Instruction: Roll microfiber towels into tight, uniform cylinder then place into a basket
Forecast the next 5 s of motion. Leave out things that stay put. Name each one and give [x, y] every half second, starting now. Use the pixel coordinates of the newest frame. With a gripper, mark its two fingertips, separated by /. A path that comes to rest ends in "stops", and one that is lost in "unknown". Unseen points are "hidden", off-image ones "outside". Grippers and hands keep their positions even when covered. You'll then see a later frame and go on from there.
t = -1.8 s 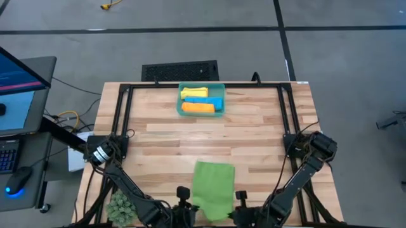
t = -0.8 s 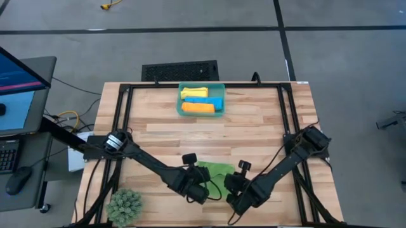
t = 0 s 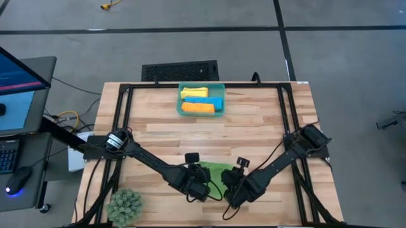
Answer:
green microfiber towel: [214, 181] [214, 180] [214, 180] [214, 180] [214, 180] [214, 180] [214, 180] [214, 180] [214, 180] [214, 182] [211, 193]
robot's left gripper: [202, 169]/[202, 172] [200, 163]/[200, 172] [196, 182]/[196, 191] [198, 197]/[197, 206] [198, 192]/[197, 201] [197, 186]/[195, 195] [198, 185]/[197, 194] [198, 185]/[197, 194] [197, 186]/[196, 195] [196, 193]/[196, 195] [193, 206]/[192, 207]
robot's right gripper: [227, 176]/[229, 171] [227, 174]/[229, 168] [236, 191]/[237, 186] [237, 214]/[237, 208] [232, 215]/[232, 209] [230, 204]/[230, 197] [227, 201]/[227, 190] [227, 201]/[227, 190] [227, 200]/[228, 190] [227, 195]/[227, 195] [226, 207]/[226, 206]

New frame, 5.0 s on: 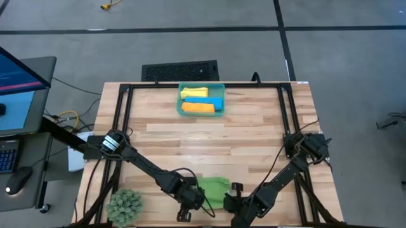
green microfiber towel: [211, 193] [210, 191] [209, 191] [207, 192] [205, 192] stops
robot's left gripper: [193, 206]/[192, 207] [188, 199]/[188, 200] [185, 198]/[185, 198] [186, 192]/[186, 193] [183, 197]/[184, 198] [183, 200]/[184, 200] stops
robot's right gripper: [226, 207]/[226, 206] [222, 203]/[222, 203] [219, 210]/[219, 209] [218, 211]/[218, 210] [218, 211]/[218, 209] [219, 212]/[219, 210] [219, 210]/[219, 204] [225, 203]/[225, 197] [227, 227]/[224, 222] [219, 223]/[216, 217] [215, 212]/[213, 206]

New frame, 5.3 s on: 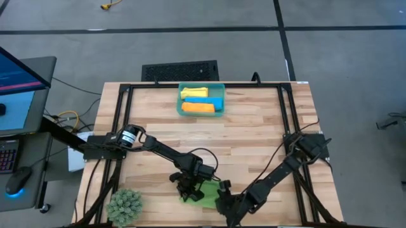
robot's left gripper: [183, 201]/[184, 201] [183, 201]/[184, 201] [183, 199]/[185, 203] [184, 188]/[185, 193] [183, 204]/[182, 211] [191, 198]/[189, 204] [194, 191]/[193, 196] [191, 191]/[191, 197] [190, 200]/[190, 206] stops
robot's right gripper: [216, 206]/[215, 201] [216, 204]/[215, 199] [217, 205]/[216, 199] [217, 205]/[216, 200] [217, 205]/[216, 199] [217, 205]/[216, 200] [217, 206]/[217, 200] [221, 206]/[220, 201] [231, 201]/[230, 195] [225, 212]/[223, 207] [219, 210]/[215, 201]

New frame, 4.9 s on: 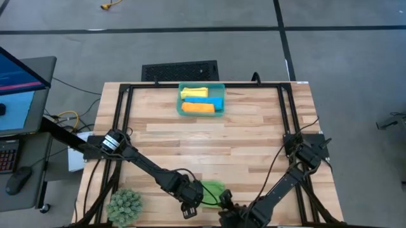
robot's left gripper: [191, 199]/[192, 204] [191, 199]/[192, 204] [191, 199]/[192, 205] [190, 200]/[192, 205] [191, 200]/[192, 205] [193, 198]/[192, 204] [189, 202]/[189, 207] [190, 201]/[189, 206] [188, 193]/[187, 198] [188, 195]/[188, 195] [184, 203]/[184, 203]
robot's right gripper: [221, 212]/[217, 204] [219, 210]/[215, 200] [225, 204]/[223, 194] [221, 208]/[218, 198] [221, 203]/[219, 193] [220, 200]/[220, 196] [220, 199]/[220, 197] [220, 200]/[220, 198] [221, 202]/[220, 200] [219, 206]/[219, 204] [217, 212]/[217, 210]

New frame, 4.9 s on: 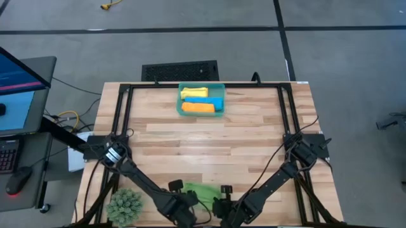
robot's left gripper: [183, 201]/[183, 202] [183, 198]/[183, 198] [191, 185]/[191, 185] [190, 183]/[190, 183] [187, 184]/[187, 185] [187, 185]/[187, 185] [186, 186]/[187, 186] [186, 186]/[187, 186] [186, 186]/[186, 186] [187, 187]/[187, 187] [186, 185]/[188, 190]
robot's right gripper: [217, 210]/[217, 208] [215, 218]/[215, 216] [214, 216]/[214, 214] [210, 214]/[210, 213] [209, 215]/[209, 213] [212, 213]/[213, 207] [220, 216]/[220, 208] [212, 214]/[209, 207] [213, 207]/[211, 201] [216, 208]/[214, 201] [216, 208]/[214, 201]

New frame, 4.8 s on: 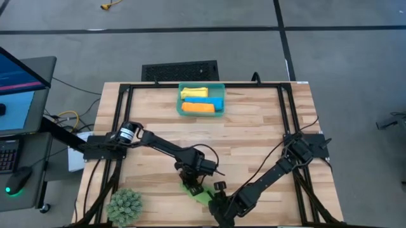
robot's left gripper: [187, 185]/[188, 187] [186, 186]/[188, 191] [181, 174]/[183, 180] [186, 190]/[184, 197] [188, 185]/[186, 191] [191, 180]/[190, 186] [193, 178]/[193, 184] [188, 182]/[190, 187] [186, 187]/[188, 193] stops
robot's right gripper: [216, 208]/[214, 201] [216, 208]/[214, 202] [216, 209]/[214, 202] [216, 209]/[214, 202] [216, 209]/[214, 202] [216, 209]/[214, 202] [217, 211]/[215, 203] [220, 209]/[218, 201] [234, 206]/[233, 199] [246, 198]/[246, 193] [252, 176]/[254, 172]

